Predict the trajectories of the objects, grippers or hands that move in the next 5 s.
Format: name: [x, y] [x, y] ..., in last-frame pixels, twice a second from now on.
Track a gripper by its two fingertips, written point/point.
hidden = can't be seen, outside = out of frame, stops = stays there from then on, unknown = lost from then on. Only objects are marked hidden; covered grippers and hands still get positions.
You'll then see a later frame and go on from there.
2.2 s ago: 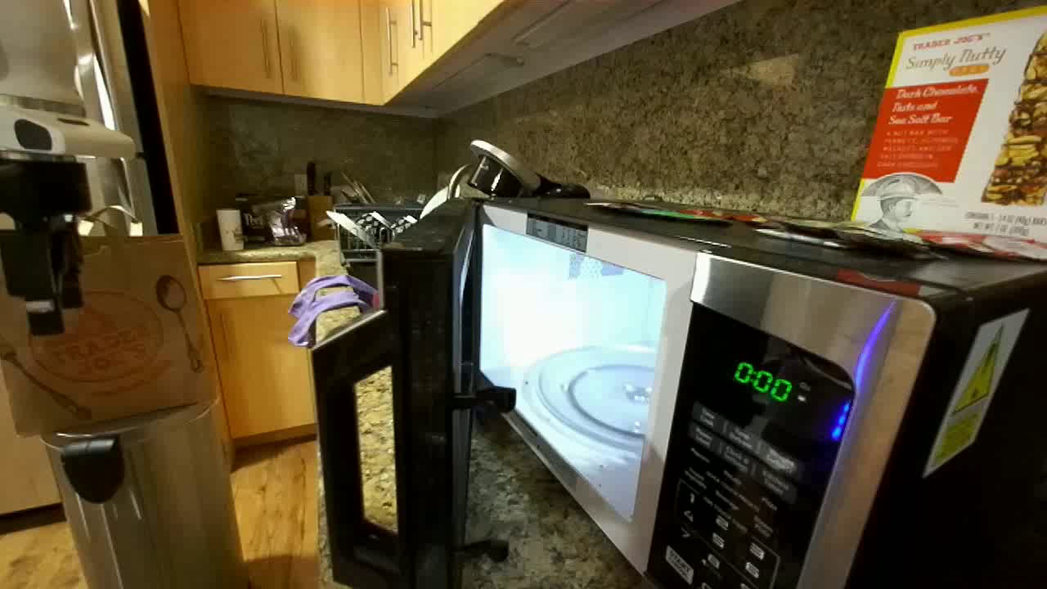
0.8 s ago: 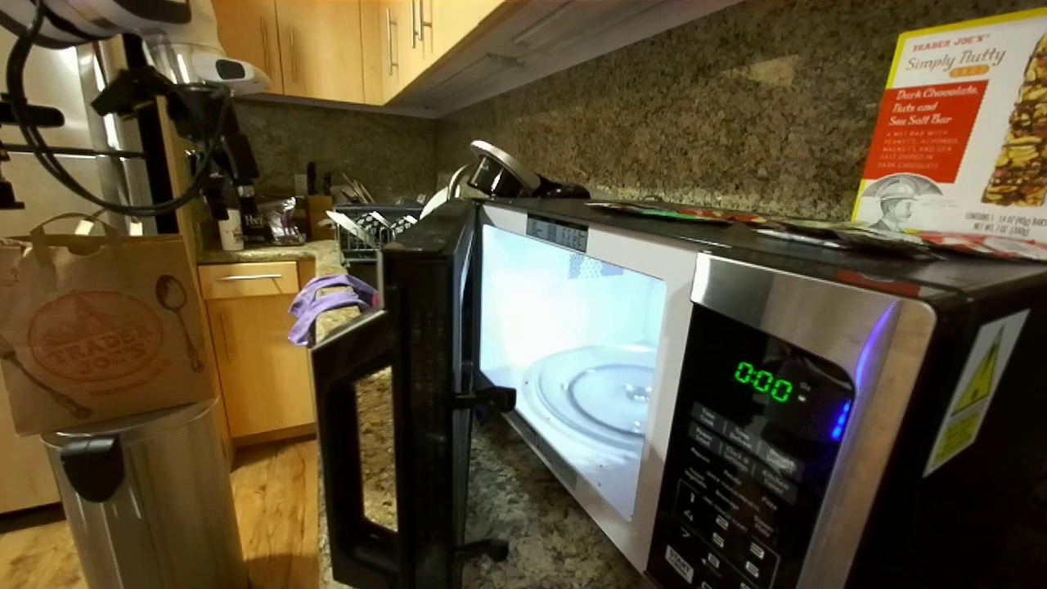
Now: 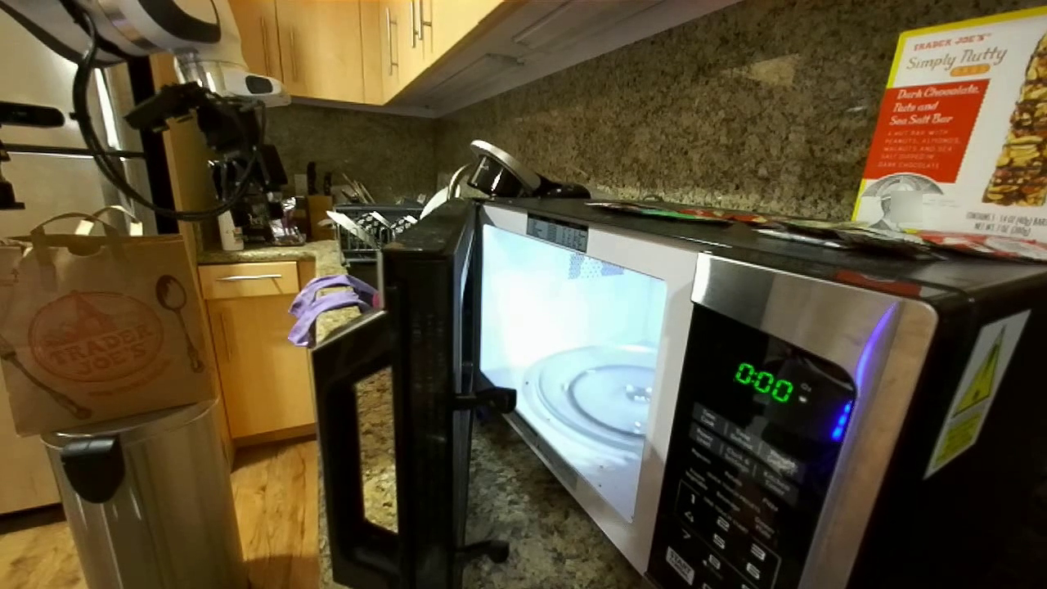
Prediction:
gripper: [276, 219]/[245, 226] [361, 215]/[319, 223] [381, 241]/[339, 243] [393, 265]/[353, 263] [389, 290]/[352, 282] [390, 298]/[362, 291] [387, 296]/[376, 293] [396, 295]/[381, 292] [404, 288]/[374, 291] [399, 272]/[368, 279] [385, 300]/[353, 306]

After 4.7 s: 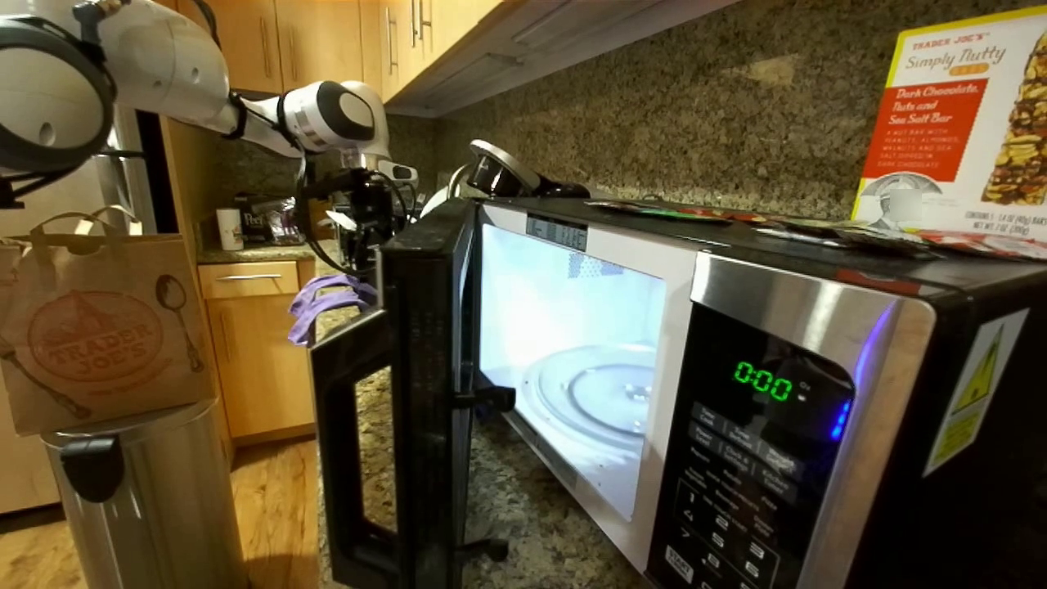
pink plastic item: [380, 303] [380, 303] [380, 303] [380, 303] [380, 303] hidden hidden hidden [376, 301] [368, 276] [380, 230]
gripper: [397, 277]/[366, 283] [380, 310]/[347, 318] [384, 306]/[352, 319] [397, 298]/[368, 314] [410, 296]/[382, 313] [415, 303]/[390, 321] [407, 313]/[394, 323] [403, 311]/[400, 313] [403, 298]/[401, 299] [390, 285]/[387, 286] [398, 233]/[396, 233]

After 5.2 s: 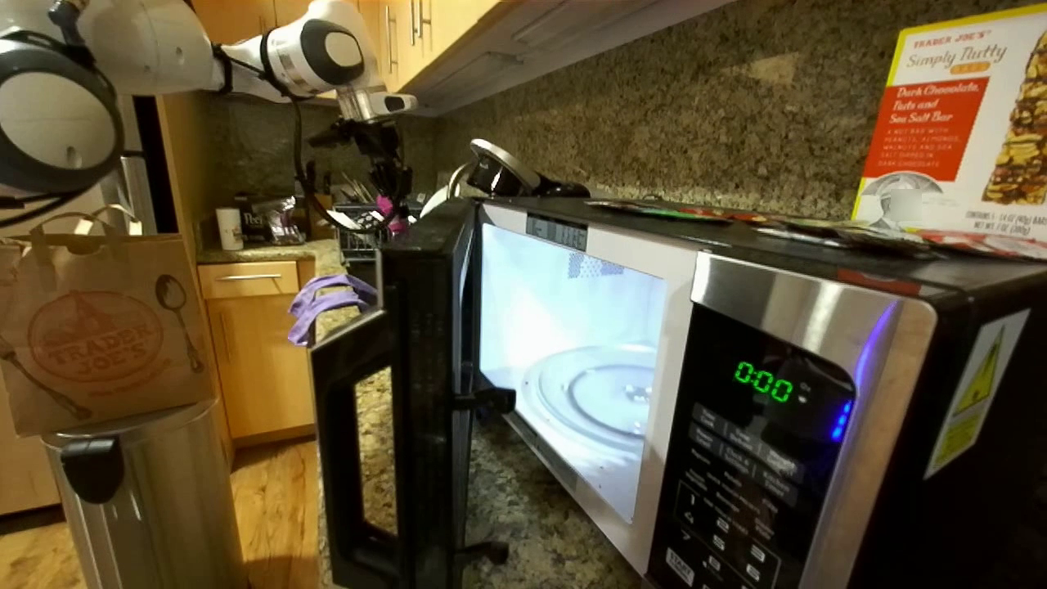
pink plastic item: [389, 211] [394, 197] [394, 198] [394, 209] [396, 215] [399, 218] [402, 221] [391, 242] [379, 263] [371, 287] [375, 313]
gripper: [405, 218]/[403, 218] [409, 204]/[408, 203] [410, 205]/[408, 205] [408, 212]/[406, 211] [403, 222]/[402, 221] [404, 222]/[403, 222] [409, 230]/[408, 230] [410, 245]/[409, 245] [410, 247]/[409, 247] [372, 294]/[371, 294] [389, 308]/[389, 307]

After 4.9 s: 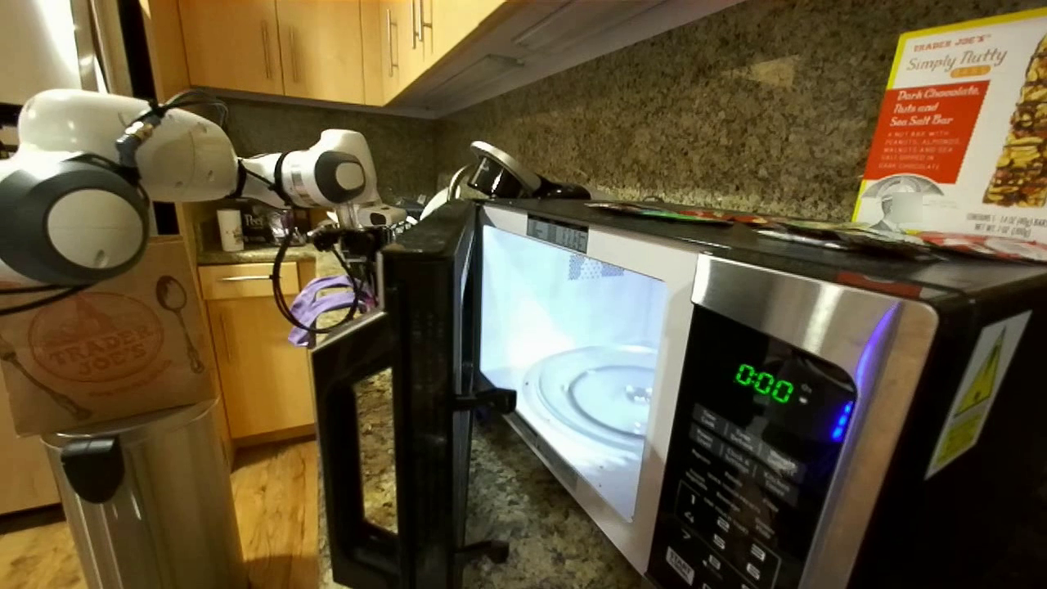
gripper: [381, 310]/[381, 310] [402, 308]/[400, 306] [403, 320]/[398, 308] [402, 325]/[395, 306] [402, 325]/[395, 306] [394, 327]/[396, 309] [379, 330]/[385, 316] [377, 329]/[383, 316] [391, 319]/[394, 304] [389, 300]/[390, 287] [381, 283]/[382, 269]

